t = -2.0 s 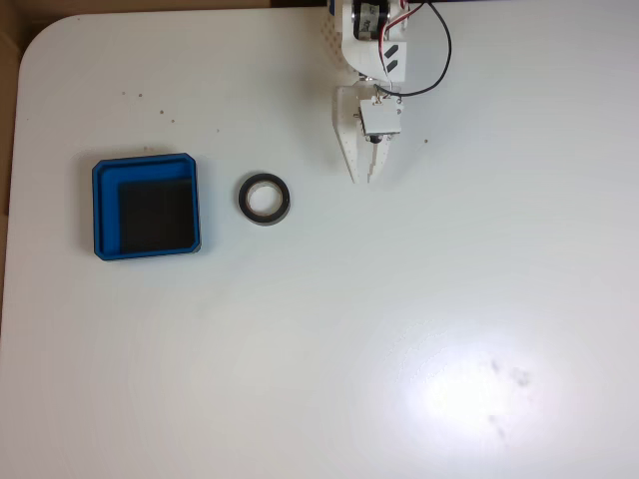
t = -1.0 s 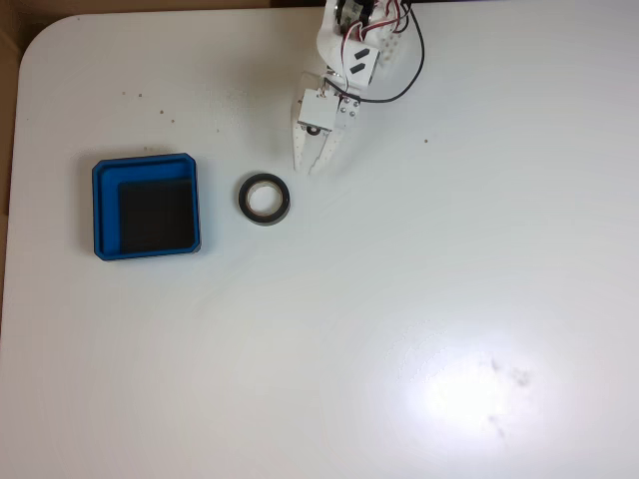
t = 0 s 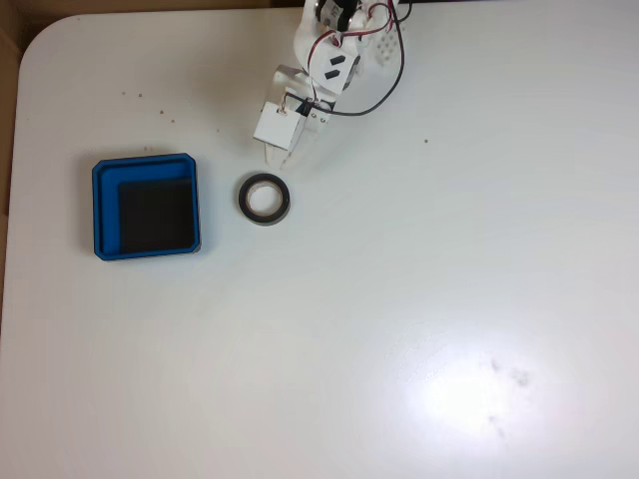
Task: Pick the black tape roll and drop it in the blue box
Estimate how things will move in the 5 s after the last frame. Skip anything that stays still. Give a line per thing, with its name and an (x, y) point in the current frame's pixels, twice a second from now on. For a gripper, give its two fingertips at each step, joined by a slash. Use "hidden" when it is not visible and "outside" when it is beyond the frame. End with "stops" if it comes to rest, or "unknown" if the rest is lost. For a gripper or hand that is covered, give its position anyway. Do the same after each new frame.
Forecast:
gripper: (268, 168)/(268, 168) (258, 182)/(258, 182) (259, 185)/(259, 185) (265, 189)/(265, 189) (261, 194)/(261, 194) (264, 197)/(274, 207) (268, 198)/(282, 214) (271, 198)/(286, 215) (265, 207)/(280, 224) stops

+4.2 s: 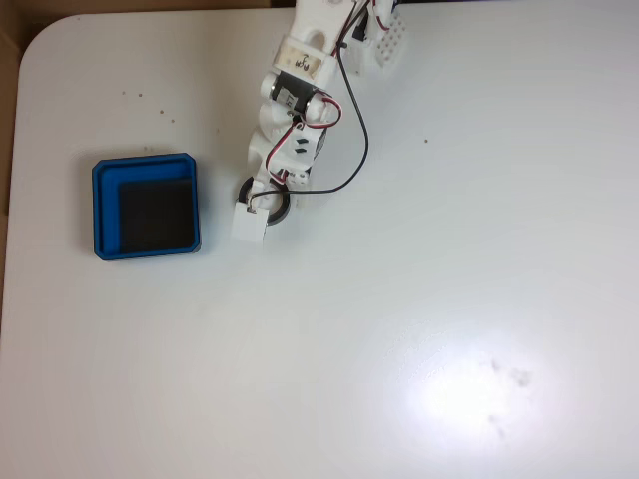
black tape roll: (265, 199) (265, 199) (265, 199) (265, 199) (265, 199) (265, 199) (261, 199) (256, 198) (247, 196) (229, 191) (186, 194)
gripper: (265, 208)/(280, 225) (268, 207)/(282, 225) (268, 207)/(282, 225) (264, 218)/(278, 235) (261, 217)/(275, 235) (263, 216)/(276, 234) (263, 216)/(270, 225) (263, 215)/(266, 219) (262, 214)/(262, 215) (250, 218)/(251, 219) (207, 201)/(207, 201)

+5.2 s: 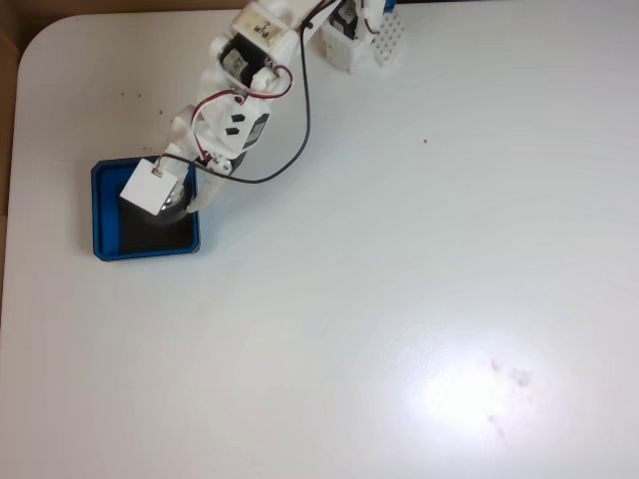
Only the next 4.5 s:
black tape roll: (163, 198) (151, 193) (149, 191) (152, 195) (160, 203) stops
gripper: (179, 209)/(180, 210) (157, 213)/(157, 214) (155, 210)/(155, 211) (155, 211)/(156, 215) (162, 191)/(167, 205) (203, 148)/(209, 160) (230, 130)/(237, 141) (232, 134)/(239, 144) (247, 148)/(256, 157) (351, 188)/(367, 189)

